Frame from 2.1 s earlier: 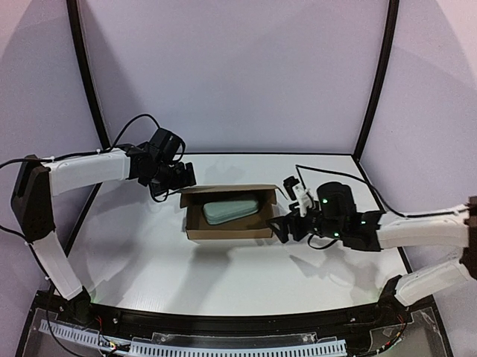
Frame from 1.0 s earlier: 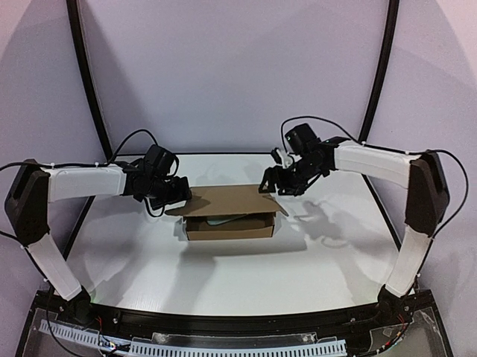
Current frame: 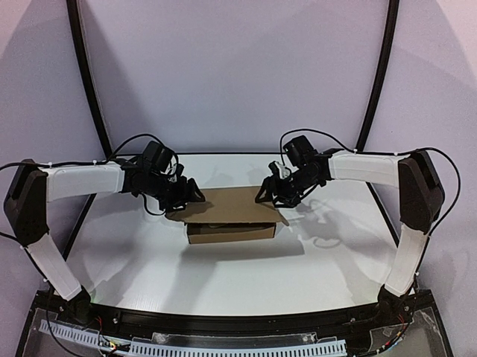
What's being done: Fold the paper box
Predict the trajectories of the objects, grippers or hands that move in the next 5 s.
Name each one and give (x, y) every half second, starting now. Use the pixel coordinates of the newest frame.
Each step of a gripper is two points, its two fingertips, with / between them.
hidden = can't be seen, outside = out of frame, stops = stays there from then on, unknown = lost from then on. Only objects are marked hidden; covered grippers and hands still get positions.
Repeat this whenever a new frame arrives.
brown cardboard box: (230, 215) (231, 216) (230, 218) (227, 219) (227, 219) (227, 220) (226, 221) stops
left gripper: (205, 200)/(183, 210) (203, 205)/(186, 214) (203, 209)/(185, 217) (200, 201)/(181, 207) (192, 213)/(170, 220) (195, 214)/(172, 222) (198, 215)/(174, 224) (200, 215)/(177, 226) (203, 214)/(181, 227) (204, 215)/(183, 229) (202, 212)/(179, 230)
right gripper: (256, 201)/(274, 206) (257, 205)/(275, 209) (255, 208)/(273, 212) (253, 202)/(269, 205) (258, 208)/(276, 210) (256, 212)/(275, 213) (253, 215)/(273, 217) (252, 219)/(273, 221) (254, 223)/(274, 226) (256, 220)/(275, 227) (256, 211)/(277, 225)

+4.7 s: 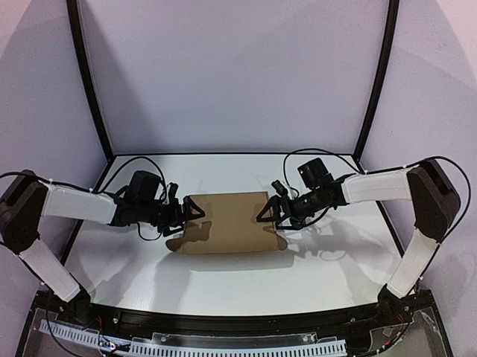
left gripper: (205, 215)/(183, 230) (201, 210)/(176, 230) (197, 206)/(171, 230) (194, 205)/(171, 230) (192, 203)/(170, 225) (186, 196)/(159, 210) (161, 176)/(136, 182) (152, 179)/(136, 183) (156, 198)/(150, 201) (159, 203)/(155, 206) (163, 205)/(159, 208)
right gripper: (256, 219)/(276, 228) (256, 207)/(277, 224) (256, 198)/(279, 223) (256, 199)/(279, 224) (257, 193)/(278, 217) (270, 176)/(289, 189) (275, 172)/(288, 178) (274, 180)/(282, 183) (272, 190)/(276, 193) (273, 188)/(277, 191) (274, 187)/(277, 190)

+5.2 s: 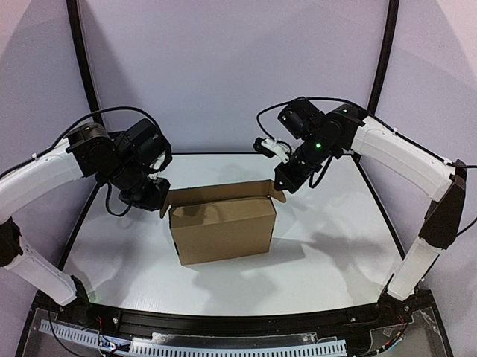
brown cardboard box: (221, 222) (221, 222) (221, 222) (221, 224) (221, 225) (220, 228) (219, 228) (217, 229) (215, 230) stops
left gripper: (164, 205)/(160, 208) (167, 205)/(164, 208) (168, 207)/(165, 210) (169, 212)/(166, 215) (170, 217)/(167, 220) (169, 223)/(166, 226) (168, 218)/(161, 222) (167, 196)/(145, 205) (165, 203)/(149, 213) (167, 207)/(159, 214) (167, 209)/(160, 213)
right gripper: (274, 187)/(277, 190) (272, 187)/(275, 190) (270, 185)/(272, 188) (269, 186)/(271, 189) (269, 188)/(271, 191) (268, 193)/(270, 196) (267, 194)/(269, 197) (266, 196)/(268, 199) (263, 198)/(266, 200) (262, 198)/(265, 201) (262, 211)/(265, 214)

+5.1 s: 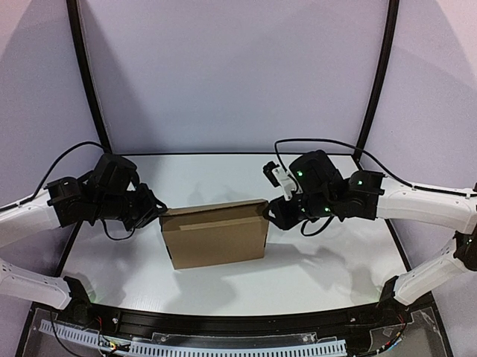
left gripper: (167, 209)/(160, 213) (169, 208)/(162, 213) (170, 208)/(163, 213) (170, 209)/(163, 214) (170, 211)/(162, 217) (167, 219)/(154, 228) (170, 219)/(160, 228) (174, 219)/(168, 225) (173, 225)/(167, 232) (170, 222)/(156, 235) (170, 221)/(157, 232)
right gripper: (262, 212)/(265, 215) (260, 193)/(265, 196) (261, 200)/(264, 203) (263, 206)/(265, 209) (265, 210)/(267, 213) stops

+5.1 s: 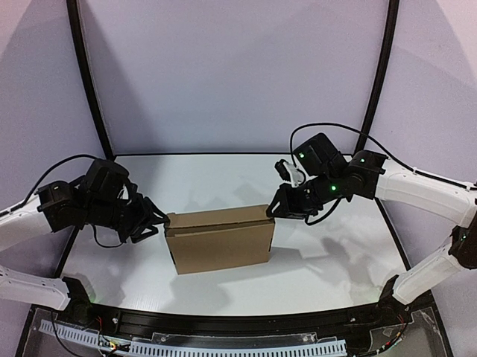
brown cardboard box: (220, 239) (219, 239) (218, 239) (220, 238) (223, 237) (229, 234) (236, 230) (239, 229) stops
left gripper: (170, 220)/(158, 231) (168, 224)/(163, 230) (166, 227)/(164, 231) (169, 226)/(167, 230) (173, 224)/(171, 227) (180, 221)/(178, 224) (188, 216)/(186, 219) stops
right gripper: (266, 213)/(268, 216) (265, 214)/(267, 217) (263, 214)/(266, 217) (265, 214)/(267, 217) (268, 213)/(270, 216) (274, 209)/(276, 212) (280, 203)/(283, 206) (269, 193)/(276, 195) (264, 208)/(263, 187) (258, 225)/(248, 196) (250, 228)/(243, 204)

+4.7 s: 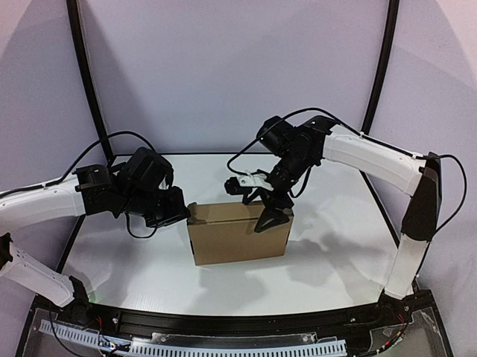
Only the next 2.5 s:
brown cardboard box: (239, 231) (240, 232) (240, 232) (247, 211) (261, 189) (257, 198)
left gripper: (191, 213)/(188, 216) (190, 213)/(188, 216) (190, 213)/(187, 216) (167, 202)/(158, 208) (117, 192)/(102, 205) (110, 195)/(96, 207)
right gripper: (255, 231)/(244, 203) (247, 227)/(242, 204) (247, 232)/(245, 207) (254, 218)/(252, 196) (253, 204)/(257, 187) (238, 217)/(246, 193)

